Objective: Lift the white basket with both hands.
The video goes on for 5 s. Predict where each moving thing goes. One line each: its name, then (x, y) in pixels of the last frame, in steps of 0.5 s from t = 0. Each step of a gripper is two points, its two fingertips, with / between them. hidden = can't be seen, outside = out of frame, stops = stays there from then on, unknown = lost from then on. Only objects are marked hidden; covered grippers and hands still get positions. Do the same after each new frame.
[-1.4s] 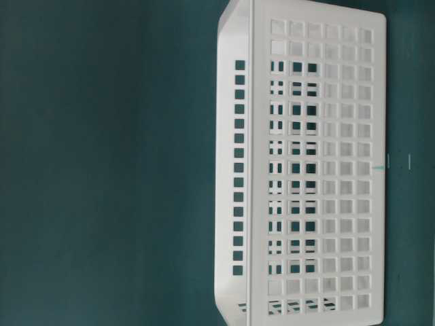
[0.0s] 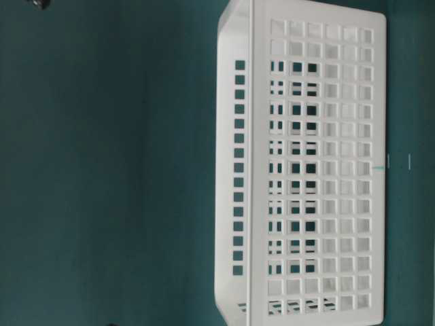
white plastic basket: (300, 164) (300, 164) (300, 164) (300, 164) (300, 164) (300, 164) (300, 164) (300, 164) (300, 164) (288, 164) (282, 165)
left gripper: outside outside outside (168, 307)/(165, 306) (188, 289)/(185, 289) (262, 281)/(257, 325) (276, 290)/(273, 321) (290, 300)/(289, 316) (299, 306)/(299, 312) (285, 308)/(285, 314) (276, 314)/(276, 320)
right gripper: outside outside outside (200, 18)/(197, 18) (219, 31)/(217, 27) (274, 50)/(273, 3) (284, 42)/(284, 11) (295, 34)/(295, 18) (302, 29)/(302, 22) (290, 29)/(290, 23) (282, 27)/(282, 21)

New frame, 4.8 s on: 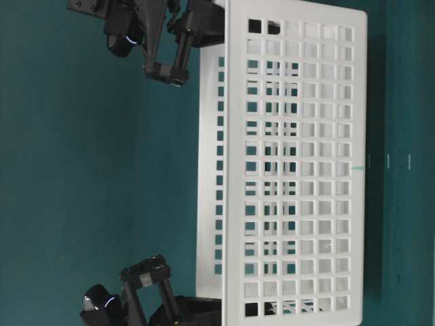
white plastic basket: (281, 164) (285, 166) (308, 168) (334, 168) (355, 170) (362, 170) (366, 169) stops
left gripper: (276, 309)/(276, 316) (277, 321)/(277, 325) (294, 325)/(294, 325) (317, 325)/(317, 325) (335, 325)/(335, 325) (342, 325)/(342, 325) (349, 325)/(347, 325) (354, 325)/(349, 325) (357, 325)/(350, 325) outside outside
right gripper: (283, 29)/(283, 23) (282, 22)/(282, 16) (305, 5)/(305, 0) (320, 0)/(320, 0) (340, 0)/(340, 0) (349, 0)/(349, 0) (356, 4)/(354, 0) (357, 12)/(354, 0) (322, 10)/(317, 0) (273, 1)/(268, 0) outside

